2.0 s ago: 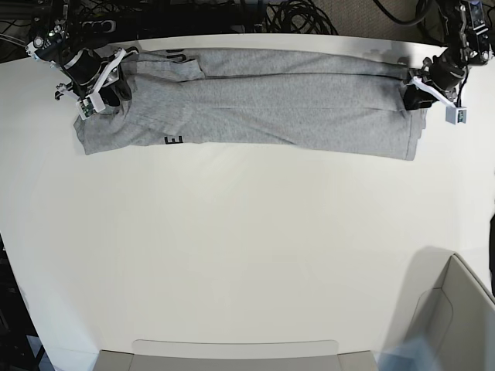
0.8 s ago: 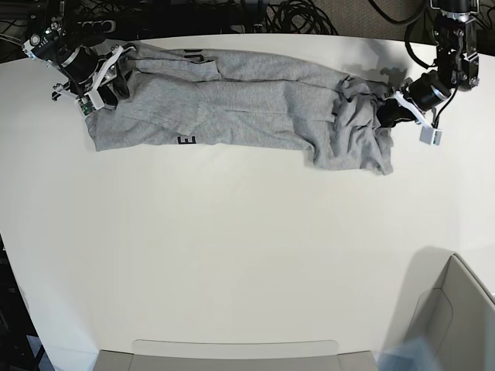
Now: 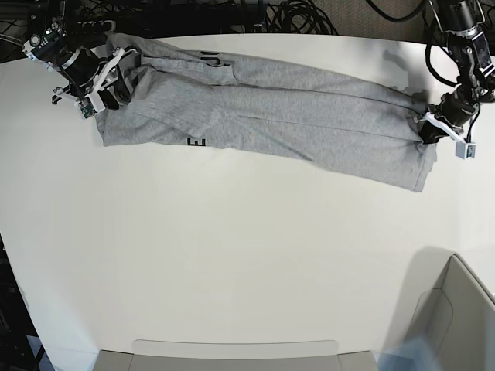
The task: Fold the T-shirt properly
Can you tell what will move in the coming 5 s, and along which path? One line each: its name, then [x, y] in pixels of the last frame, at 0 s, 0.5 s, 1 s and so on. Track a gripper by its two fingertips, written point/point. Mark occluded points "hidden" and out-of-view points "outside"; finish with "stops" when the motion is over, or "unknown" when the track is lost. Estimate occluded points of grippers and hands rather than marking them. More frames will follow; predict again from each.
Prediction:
grey T-shirt: [261, 111] [271, 111] [267, 109] [252, 107] [237, 105] [235, 105] [237, 105] [239, 106] [240, 106] [240, 106] [235, 104]
robot's left gripper: [422, 129]/[421, 129] [436, 144]/[434, 143] [422, 137]/[420, 137] [378, 122]/[376, 121] [326, 110]/[324, 109] [302, 110]/[300, 109] [305, 111]/[296, 106] [318, 116]/[312, 113] [267, 89]/[262, 86] [312, 127]/[306, 124] [291, 109]/[285, 106]

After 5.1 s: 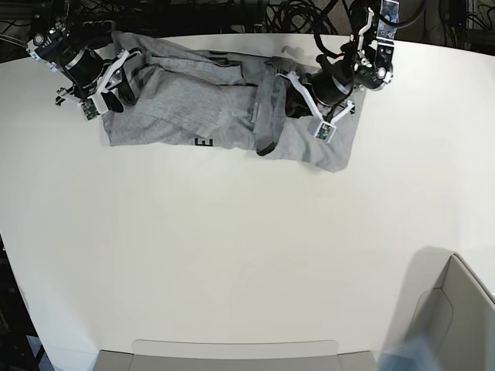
grey T-shirt: [234, 104] [224, 99] [224, 99] [224, 99] [224, 99] [224, 99] [224, 99] [224, 99] [222, 100] [208, 111] [189, 126]
robot's left gripper: [280, 104]/[275, 101] [263, 101]/[258, 96] [239, 84]/[234, 79] [241, 85]/[236, 80] [243, 81]/[238, 76] [243, 81]/[238, 76] [243, 81]/[238, 76] [243, 80]/[238, 76] [243, 80]/[238, 76] [240, 99]/[235, 94] [291, 113]/[285, 109]
robot's right gripper: [127, 107]/[117, 112] [130, 128]/[120, 132] [129, 128]/[119, 132] [130, 121]/[117, 125] [106, 97]/[95, 97] [101, 94]/[91, 92] [108, 92]/[99, 90] [127, 100]/[117, 98] [134, 112]/[130, 111] [111, 141]/[109, 141] [86, 160]/[84, 160]

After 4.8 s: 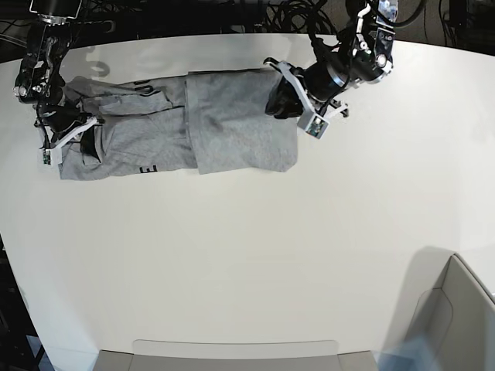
grey T-shirt: [186, 125] [195, 128] [207, 128] [219, 125] [230, 123] [231, 125] [230, 126] [231, 127] [234, 129] [237, 133] [251, 132]
robot's left gripper: [269, 105]/[263, 101] [299, 114]/[293, 110] [299, 109]/[293, 105] [299, 108]/[293, 105] [299, 108]/[293, 105] [300, 106]/[294, 102] [296, 111]/[291, 108] [259, 107]/[253, 102] [253, 96]/[252, 96] [276, 118]/[276, 117] [275, 187]/[274, 187]
robot's right gripper: [89, 152]/[86, 152] [112, 168]/[110, 168] [167, 165]/[164, 167] [214, 161]/[211, 163] [242, 146]/[240, 149] [269, 129]/[260, 140] [288, 128]/[279, 140] [196, 177]/[195, 177] [185, 151]/[185, 151] [197, 128]/[197, 128] [222, 119]/[222, 120]

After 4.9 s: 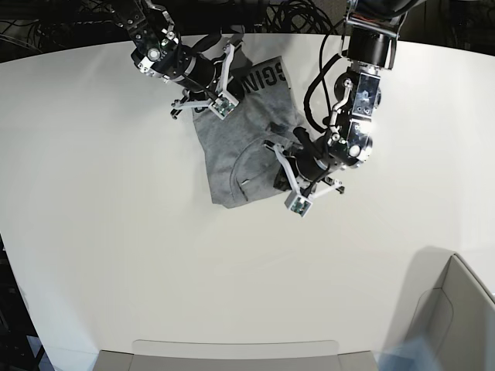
grey T-shirt: [251, 131] [252, 132] [260, 138] [269, 141] [296, 147] [339, 158] [370, 164] [376, 165] stops
robot's left gripper: [274, 176]/[273, 176] [281, 134]/[281, 134] [280, 127]/[280, 127] [285, 167]/[285, 167] [243, 137]/[243, 137] [310, 151]/[310, 151] [349, 162]/[349, 162] [352, 178]/[351, 177] [381, 92]/[380, 91] [400, 28]/[400, 28] outside
robot's right gripper: [233, 104]/[233, 105] [210, 157]/[210, 157] [219, 157]/[218, 158] [167, 191]/[167, 191] [139, 173]/[139, 173] [139, 173]/[139, 174] [139, 178]/[138, 178] [142, 167]/[142, 167] [140, 65]/[139, 65] outside outside

